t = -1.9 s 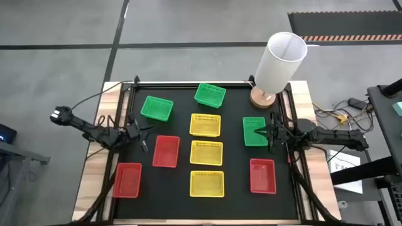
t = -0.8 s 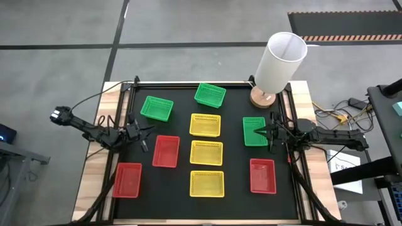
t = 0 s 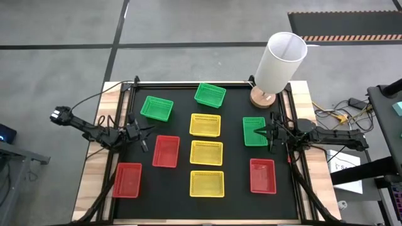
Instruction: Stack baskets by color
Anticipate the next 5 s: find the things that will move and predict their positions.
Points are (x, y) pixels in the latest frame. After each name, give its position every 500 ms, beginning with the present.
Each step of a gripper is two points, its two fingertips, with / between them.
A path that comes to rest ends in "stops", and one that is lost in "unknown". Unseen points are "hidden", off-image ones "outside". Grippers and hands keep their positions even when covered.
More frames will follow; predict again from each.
left gripper: (155, 126)/(155, 128) (155, 126)/(155, 128) (155, 126)/(155, 128) (156, 127)/(156, 128) (156, 126)/(156, 128) (155, 124)/(155, 126) (153, 123)/(153, 125) (152, 121)/(152, 123) (151, 120)/(151, 122) (146, 116)/(147, 118) (139, 112)/(141, 113)
right gripper: (254, 130)/(254, 132) (254, 130)/(254, 132) (254, 130)/(254, 132) (255, 129)/(255, 131) (255, 127)/(255, 129) (255, 123)/(255, 125) (250, 130)/(250, 132) (239, 142)/(240, 144) (224, 155)/(224, 157) (218, 157)/(219, 159) (216, 157)/(216, 161)

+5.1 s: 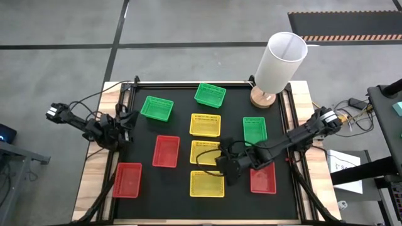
yellow basket: (207, 153) (207, 153) (207, 153) (207, 153) (207, 153) (207, 153) (207, 152) (207, 152) (207, 152) (207, 150) (205, 141)
right gripper: (215, 157)/(216, 161) (210, 148)/(209, 159) (207, 151)/(206, 162) (205, 153)/(205, 165) (205, 154)/(205, 166) (206, 155)/(206, 167) (206, 156)/(206, 167) (206, 158)/(206, 166) (207, 159)/(207, 164) (207, 159)/(207, 162) (205, 150)/(205, 153)

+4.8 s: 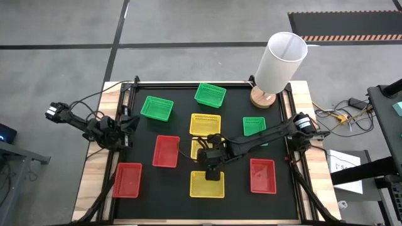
yellow basket: (207, 149) (202, 130) (205, 120) (205, 121) (205, 122) stops
left gripper: (138, 116)/(140, 117) (139, 116)/(141, 117) (140, 116)/(141, 118) (140, 116)/(141, 118) (140, 116)/(141, 118) (141, 116)/(142, 118) (144, 118)/(145, 120) (146, 120)/(147, 122) (148, 118)/(149, 120) (147, 110)/(148, 112) (152, 111)/(154, 113)
right gripper: (207, 158)/(207, 161) (202, 139)/(202, 141) (204, 129)/(204, 131) (204, 130)/(204, 133) (203, 131)/(203, 134) (204, 131)/(204, 137) (207, 138)/(207, 147) (210, 145)/(210, 156) (217, 145)/(219, 155) (228, 128)/(236, 135) (235, 123)/(243, 127)

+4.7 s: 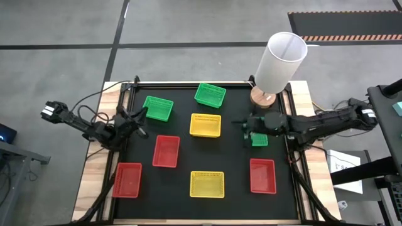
left gripper: (146, 107)/(148, 109) (156, 114)/(157, 116) (165, 122)/(166, 124) (175, 130)/(175, 132) (187, 137)/(187, 139) (187, 139)/(187, 141) (186, 127)/(187, 129) (182, 113)/(184, 115) (177, 106)/(178, 108) stops
right gripper: (233, 122)/(242, 126) (237, 123)/(243, 127) (241, 125)/(244, 128) (244, 127)/(244, 129) (244, 127)/(244, 129) (239, 132)/(239, 135) (227, 127)/(227, 129) (219, 115)/(220, 118) (217, 107)/(221, 110) (216, 102)/(224, 106) (217, 100)/(224, 103)

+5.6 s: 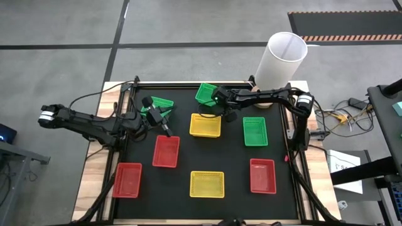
green basket: (210, 95) (220, 89) (228, 94) (243, 116) (258, 124) (257, 126) (256, 128) stops
right gripper: (220, 99)/(223, 100) (222, 98)/(225, 98) (228, 104)/(230, 105) (242, 127)/(243, 129) (256, 135)/(256, 137) (256, 137)/(256, 139) (255, 139)/(256, 142) (253, 136)/(254, 144) (241, 129)/(242, 137) (237, 126)/(236, 131) (237, 124)/(237, 127)

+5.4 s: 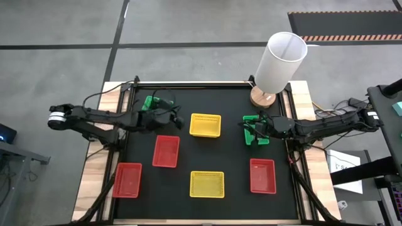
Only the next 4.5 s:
green basket: (157, 108) (157, 108) (157, 108) (157, 108) (157, 108) (157, 108) (157, 108) (157, 108) (159, 104) (163, 98)
left gripper: (171, 104)/(173, 107) (163, 107)/(166, 110) (160, 107)/(164, 117) (158, 108)/(161, 121) (158, 110)/(158, 122) (157, 111)/(157, 123) (157, 113)/(156, 123) (156, 116)/(155, 121) (157, 113)/(156, 115) (158, 106)/(156, 108)
right gripper: (238, 122)/(238, 124) (238, 122)/(238, 124) (238, 122)/(238, 124) (238, 122)/(238, 124) (237, 122)/(237, 124) (237, 121)/(237, 123) (233, 123)/(233, 125) (230, 124)/(230, 126) stops

